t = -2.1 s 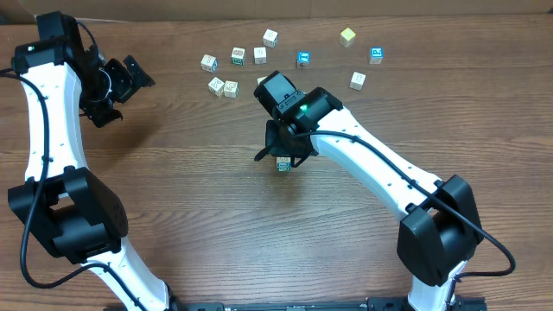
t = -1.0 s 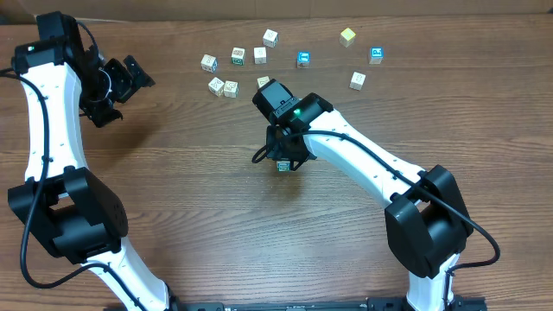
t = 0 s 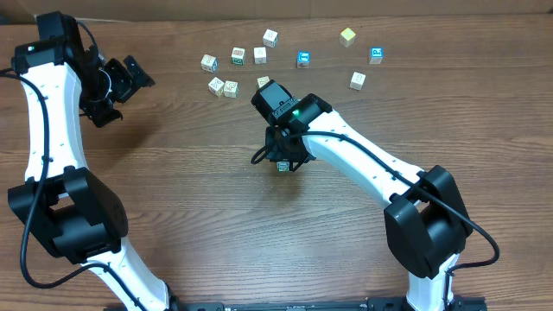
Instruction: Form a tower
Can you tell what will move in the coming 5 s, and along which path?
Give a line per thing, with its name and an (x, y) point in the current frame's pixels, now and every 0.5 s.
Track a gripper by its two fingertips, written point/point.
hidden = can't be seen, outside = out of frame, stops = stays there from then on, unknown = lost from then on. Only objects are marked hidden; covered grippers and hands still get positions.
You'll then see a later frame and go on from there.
robot's right gripper: (279, 154)/(293, 154) (280, 154)/(291, 154) (272, 153)/(297, 152) (271, 75)/(307, 71) (359, 43)/(394, 47) (358, 65)/(389, 71) (355, 70)/(377, 75) (350, 74)/(368, 78) (353, 83)/(365, 86) stops

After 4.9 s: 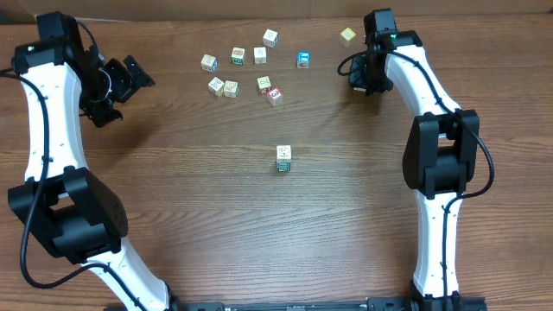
white picture block: (359, 84) (359, 84) (349, 95) (336, 108) (314, 127) (316, 126) (316, 126) (316, 126) (318, 121) (320, 115) hidden
robot's right gripper: (356, 82)/(368, 85) (356, 82)/(368, 85) (354, 86)/(365, 87) (331, 118)/(341, 117) (310, 130)/(324, 128) (304, 123)/(340, 118) (312, 123)/(331, 121) (310, 123)/(327, 122) (314, 124)/(322, 124) (316, 98)/(325, 98) (289, 119)/(299, 118)

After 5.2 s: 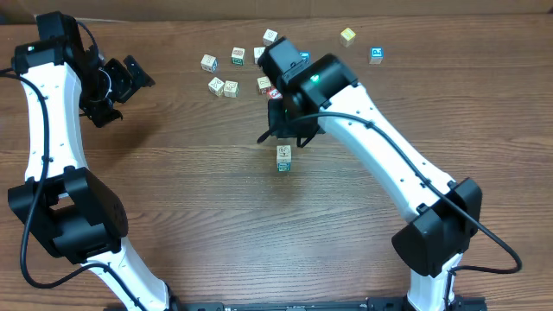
robot's right gripper: (283, 132)/(292, 131) (283, 147)/(292, 147) (283, 147)/(292, 147) (283, 149)/(293, 149) (281, 149)/(292, 149) (279, 150)/(294, 149) (275, 149)/(298, 149) (275, 149)/(297, 149) (278, 149)/(295, 149) (274, 149)/(298, 149) (263, 147)/(306, 146)

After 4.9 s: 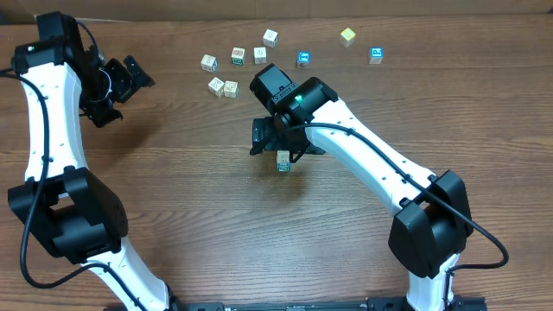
robot's right gripper: (263, 147)/(306, 147) (273, 147)/(296, 147) (276, 146)/(292, 146) (275, 145)/(292, 145) (272, 146)/(295, 145) (275, 146)/(297, 145) (271, 146)/(302, 145) (276, 152)/(301, 151) (279, 151)/(297, 150) stops

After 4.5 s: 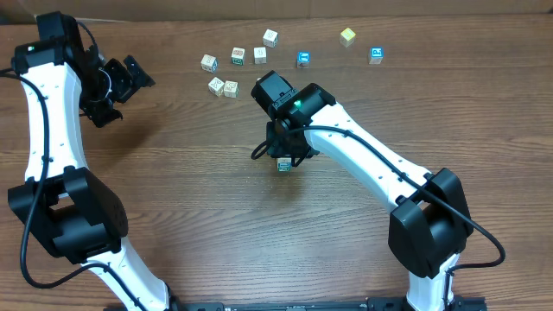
robot's right gripper: (280, 151)/(296, 150) (281, 150)/(294, 150) (281, 150)/(294, 150) (281, 149)/(293, 149) (278, 149)/(295, 149) (276, 149)/(296, 148) (272, 148)/(297, 145) (262, 146)/(303, 142) (257, 135)/(298, 128) (368, 86)/(375, 88) (353, 131)/(353, 131)

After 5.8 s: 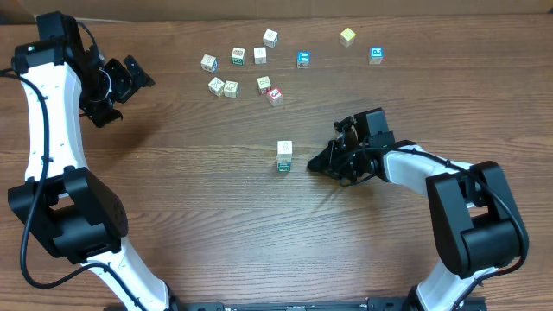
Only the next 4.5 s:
robot's right gripper: (310, 166)/(310, 166) (303, 170)/(303, 170) (302, 168)/(302, 168) (298, 165)/(298, 165) (296, 168)/(296, 168) stops

